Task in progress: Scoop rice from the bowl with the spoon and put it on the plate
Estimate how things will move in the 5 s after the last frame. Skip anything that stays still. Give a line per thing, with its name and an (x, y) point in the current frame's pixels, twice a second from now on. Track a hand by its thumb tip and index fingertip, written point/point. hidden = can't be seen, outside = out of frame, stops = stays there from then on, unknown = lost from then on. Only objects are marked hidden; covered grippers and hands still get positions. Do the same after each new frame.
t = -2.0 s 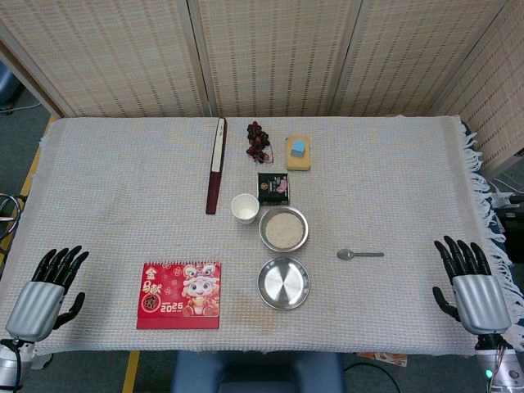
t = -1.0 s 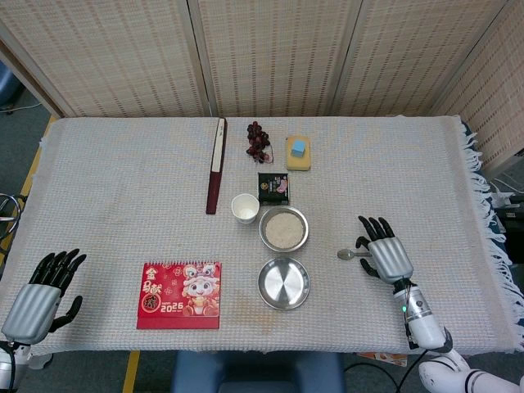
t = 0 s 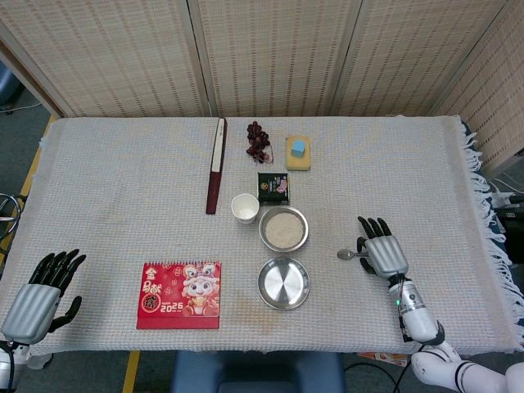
small metal spoon: (359, 255) (360, 255) (361, 257) (360, 254) (360, 252) (360, 251) (362, 235) (319, 214) (307, 214) (302, 219) (299, 225)
right robot hand: (361, 259)/(359, 252) (361, 259)/(359, 253) (360, 260)/(359, 255) (360, 257)/(358, 251) (360, 254)/(358, 249) (361, 254)/(360, 248) (363, 237)/(361, 232) (318, 219)/(314, 211) (306, 218)/(300, 211) (301, 223)/(296, 217) (299, 228)/(293, 222)

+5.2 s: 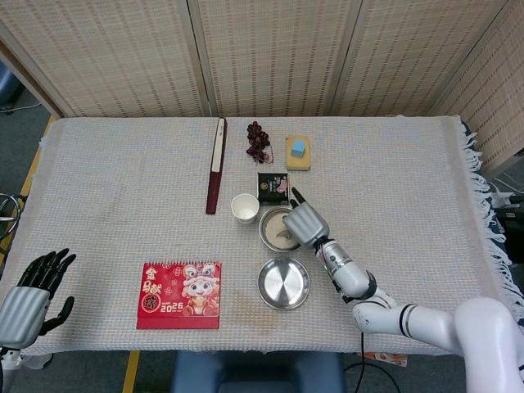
small metal spoon: (297, 228) (296, 231) (307, 223) (301, 215) (280, 202) (266, 199) (258, 197) (250, 201) (253, 200) (261, 220) (280, 277)
right robot hand: (298, 230)/(292, 224) (299, 234)/(295, 228) (308, 227)/(305, 220) (302, 219)/(300, 212) (280, 205)/(279, 198) (266, 202)/(264, 195) (259, 200)/(255, 194) (256, 201)/(250, 195) (260, 199)/(254, 192) (262, 223)/(256, 216) (282, 279)/(276, 273)

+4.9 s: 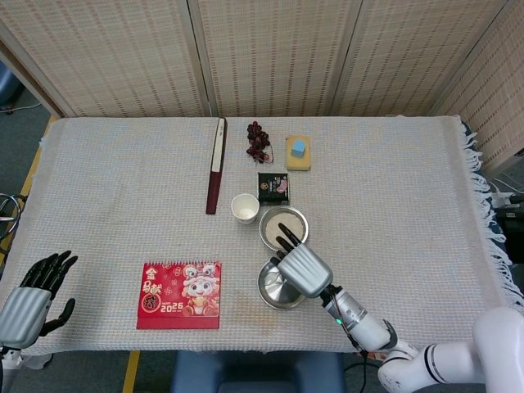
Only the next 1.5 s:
small metal spoon: (282, 273) (277, 285) (280, 284) (282, 282)
left robot hand: (72, 299)/(77, 256) (69, 300)/(73, 258) (67, 301)/(71, 258) (64, 300)/(66, 256)
right robot hand: (284, 275)/(278, 269) (278, 287)/(271, 281) (295, 283)/(281, 264) (319, 276)/(296, 239)

